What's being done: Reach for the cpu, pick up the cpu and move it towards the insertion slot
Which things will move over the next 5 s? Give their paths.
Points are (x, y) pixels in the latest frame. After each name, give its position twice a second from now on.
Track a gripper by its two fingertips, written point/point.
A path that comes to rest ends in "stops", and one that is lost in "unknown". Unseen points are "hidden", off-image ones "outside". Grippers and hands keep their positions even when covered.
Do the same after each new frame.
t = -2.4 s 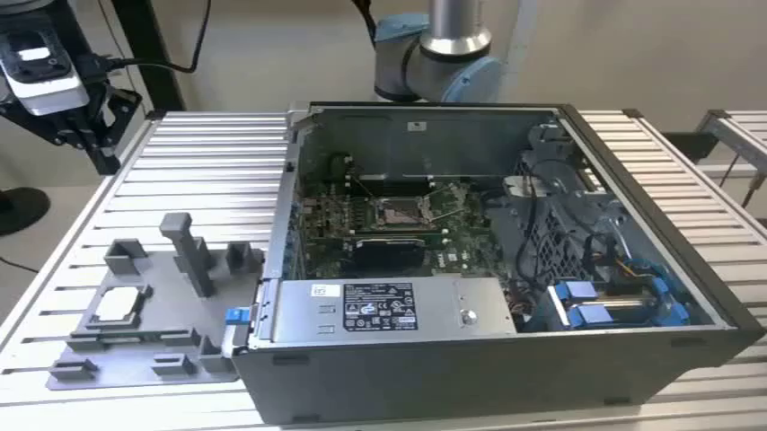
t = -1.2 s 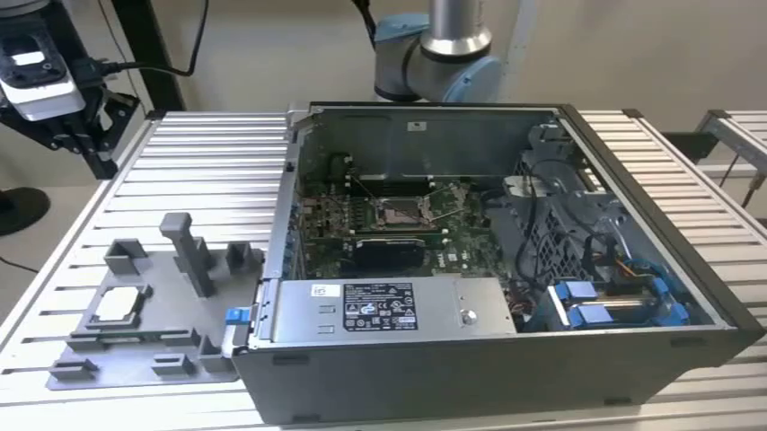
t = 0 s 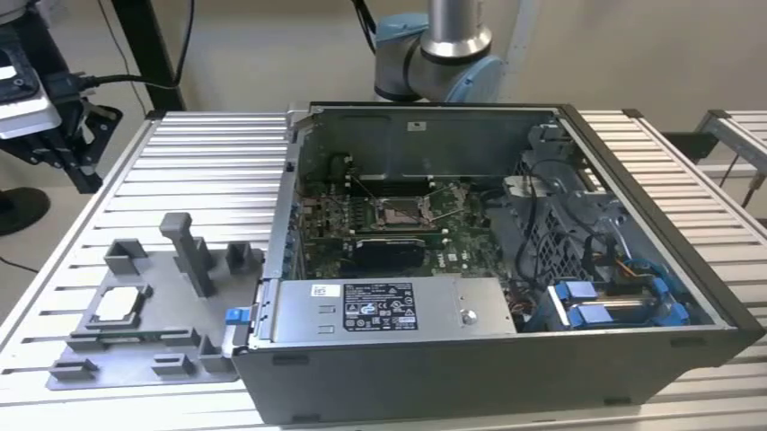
gripper: (90, 183)/(90, 183) (93, 182)/(86, 182) (128, 174)/(39, 174) (128, 174)/(39, 174) (127, 174)/(39, 174) (127, 174)/(38, 174) (128, 177)/(39, 177) (128, 182)/(41, 183) (129, 188)/(43, 189) (130, 194)/(45, 195) (130, 203)/(46, 204)

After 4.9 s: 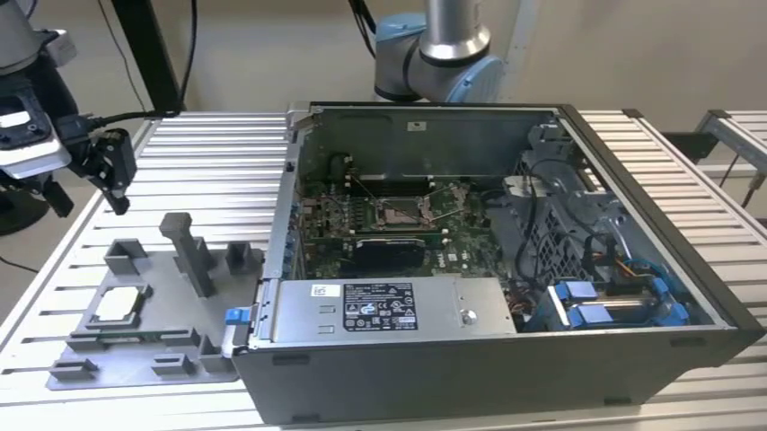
gripper: (130, 201)/(46, 202) (130, 212)/(46, 214) (130, 221)/(47, 223) (132, 227)/(49, 229) (133, 233)/(51, 235) (135, 238)/(54, 240) (135, 244)/(55, 246) (136, 249)/(58, 251) (136, 254)/(58, 256) (137, 259)/(61, 262) (138, 268)/(61, 271)

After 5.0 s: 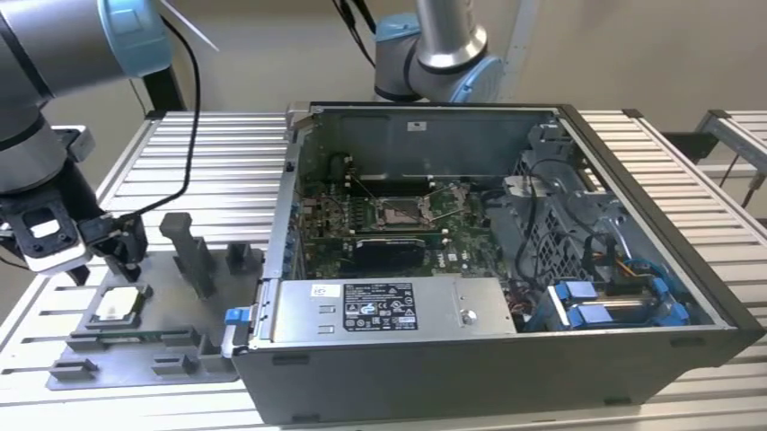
gripper: (138, 268)/(61, 271) (138, 274)/(62, 277) (139, 279)/(64, 282) (140, 285)/(66, 288) (141, 290)/(68, 293) (143, 293)/(70, 296) (142, 295)/(70, 298) (142, 295)/(70, 298) (140, 295)/(73, 299) (111, 302)/(111, 302) (111, 302)/(111, 302)

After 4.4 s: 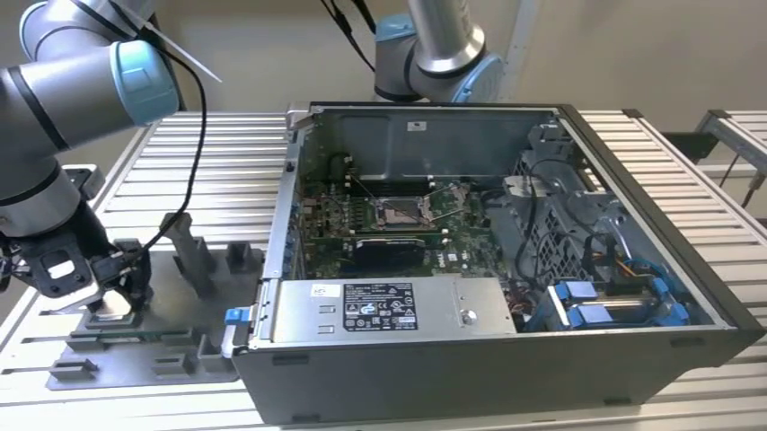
square silver CPU chip: (116, 303) (116, 303) (116, 302) (115, 302) (110, 295) (103, 287) (98, 281) (94, 276) (90, 271) (86, 266) (82, 261)
gripper: (111, 302)/(111, 302) (111, 302)/(111, 302) (111, 302)/(111, 302) (111, 301)/(111, 301) (108, 297)/(108, 297) (101, 288)/(101, 288) (96, 280)/(96, 280) (92, 275)/(92, 275) (90, 272)/(90, 272) (87, 268)/(87, 268) (84, 263)/(84, 263)

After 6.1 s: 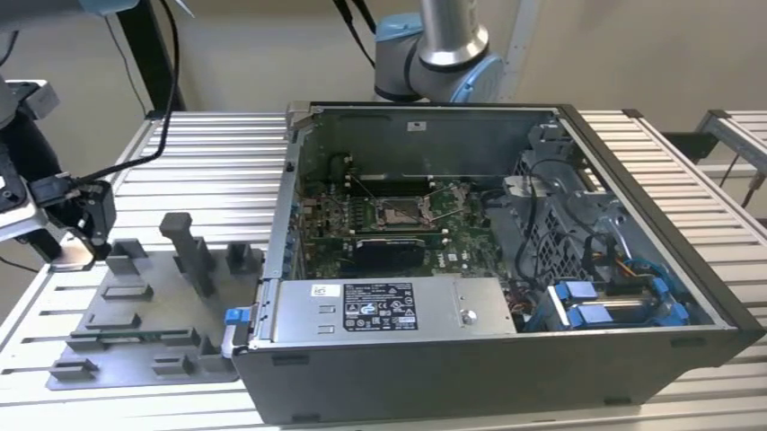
square silver CPU chip: (73, 251) (67, 246) (62, 240) (58, 235) (53, 230) (47, 223) (41, 216) (34, 209) (28, 201) (22, 193) (19, 189)
gripper: (76, 252)/(76, 252) (72, 245)/(72, 245) (67, 239)/(67, 239) (64, 235)/(64, 235) (61, 229)/(61, 229) (55, 222)/(55, 222) (51, 216)/(51, 216) (46, 208)/(46, 208) (40, 200)/(40, 200) (34, 192)/(34, 192) (31, 188)/(31, 188)

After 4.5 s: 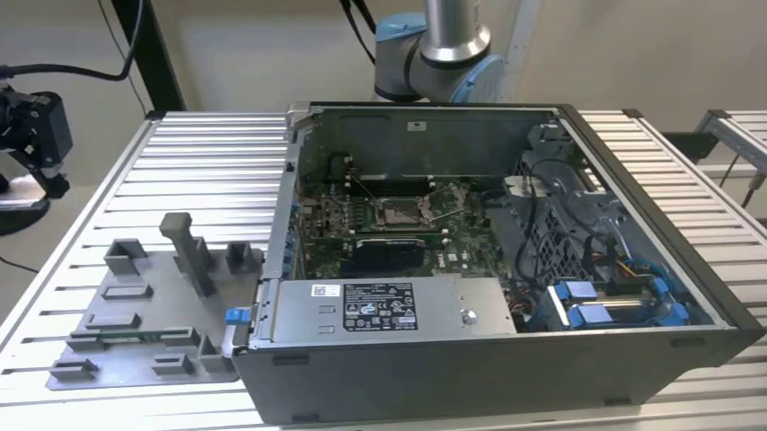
square silver CPU chip: (22, 193) (19, 189) (21, 189) (23, 189) (40, 189) (56, 188) (73, 187) (90, 187) (110, 186) (128, 186) (145, 186)
gripper: (34, 192)/(34, 192) (31, 188)/(31, 188) (31, 187)/(31, 187) (33, 187)/(33, 187) (50, 187)/(50, 187) (65, 188)/(65, 188) (83, 187)/(83, 187) (102, 188)/(102, 188) (121, 188)/(121, 188) (138, 188)/(138, 188) (157, 188)/(157, 188)

